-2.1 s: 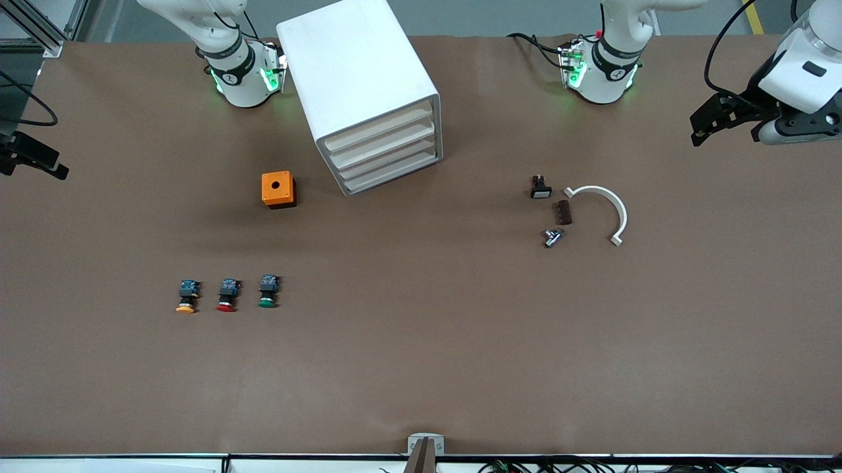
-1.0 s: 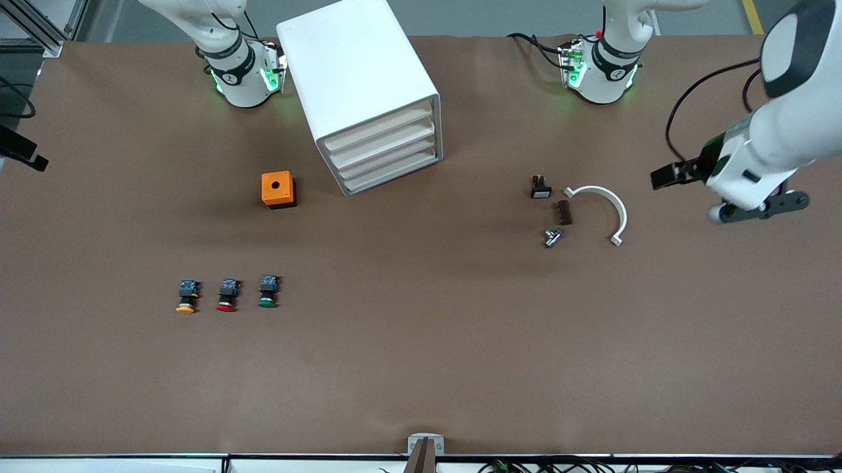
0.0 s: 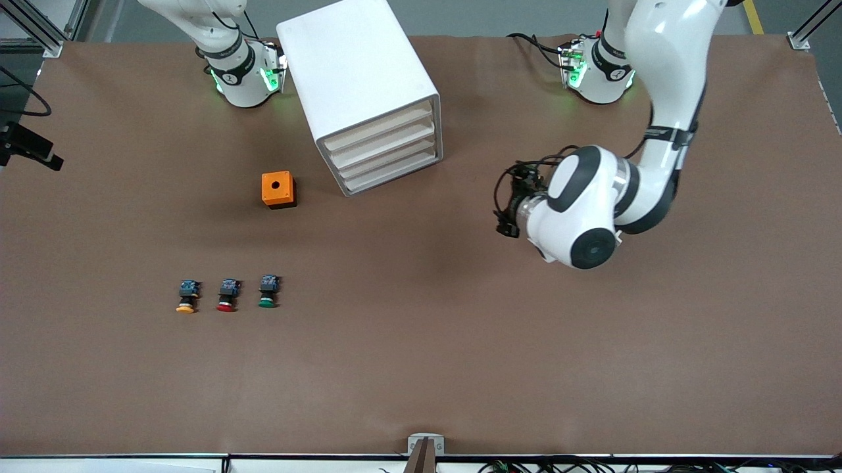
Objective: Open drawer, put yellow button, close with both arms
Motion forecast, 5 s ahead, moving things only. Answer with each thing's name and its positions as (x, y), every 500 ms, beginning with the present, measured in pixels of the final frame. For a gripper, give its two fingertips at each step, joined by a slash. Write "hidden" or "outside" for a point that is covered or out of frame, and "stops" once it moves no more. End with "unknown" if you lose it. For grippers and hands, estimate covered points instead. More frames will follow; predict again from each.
yellow push button: (187, 297) (187, 297) (187, 297) (187, 297) (187, 297) (187, 297) (184, 300) (171, 299) (152, 282) (161, 253) (215, 213)
white drawer: (360, 79) (360, 79) (360, 79) (360, 79) (360, 79) (370, 101) (379, 125) stops
robot's left gripper: (496, 210)/(507, 173) (445, 187)/(443, 154) (408, 152)/(404, 130) (398, 139)/(395, 121) (392, 127)/(390, 117) (397, 133)/(395, 129) (424, 180)/(422, 170) (441, 207)/(435, 178) (490, 241)/(487, 206) (521, 251)/(531, 211) (530, 269)/(550, 232)
robot's right gripper: (10, 162)/(60, 166) (64, 205)/(109, 207) (102, 252)/(142, 254) (137, 281)/(173, 284) (163, 283)/(195, 287) (177, 284)/(205, 287) (185, 288)/(199, 289) (172, 290)/(187, 292) (149, 271)/(165, 272) (157, 236)/(174, 241) (223, 194)/(238, 206)

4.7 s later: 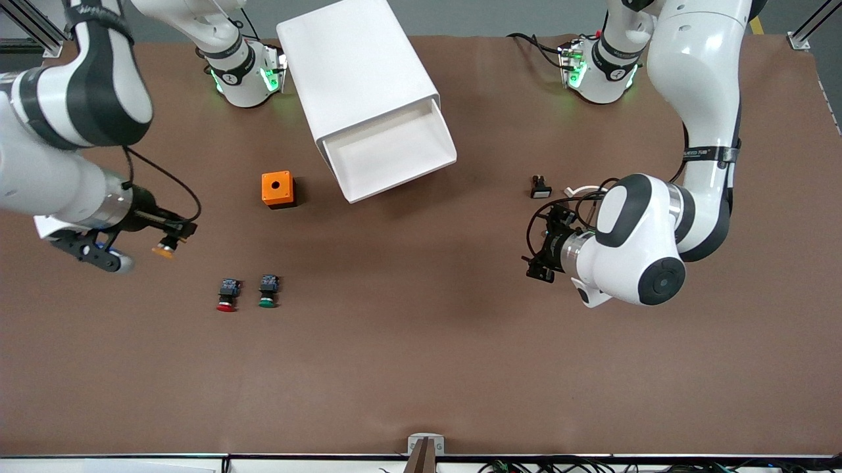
yellow push button: (170, 242) (238, 200) (295, 186) (352, 171) (387, 165) (390, 169) (392, 168) hidden hidden hidden (372, 125)
white drawer: (382, 131) (382, 131) (382, 131) (382, 131) (382, 131) (382, 131) (378, 123) (369, 100) (362, 82) stops
robot's left gripper: (524, 256)/(538, 217) (521, 271)/(544, 237) (491, 263)/(523, 237) (466, 248)/(502, 228) (448, 229)/(485, 215) (432, 216)/(469, 200) (410, 197)/(446, 181) (385, 169)/(419, 154) (371, 148)/(404, 132) (372, 150)/(404, 132) (447, 229)/(478, 202)
robot's right gripper: (175, 222)/(192, 229) (257, 177)/(271, 191) (340, 143)/(348, 160) (384, 147)/(389, 163) (402, 156)/(407, 172) (394, 152)/(401, 182) (325, 169)/(343, 206) (232, 194)/(260, 225) (136, 209)/(172, 230) (63, 198)/(107, 209) (45, 174)/(94, 183)

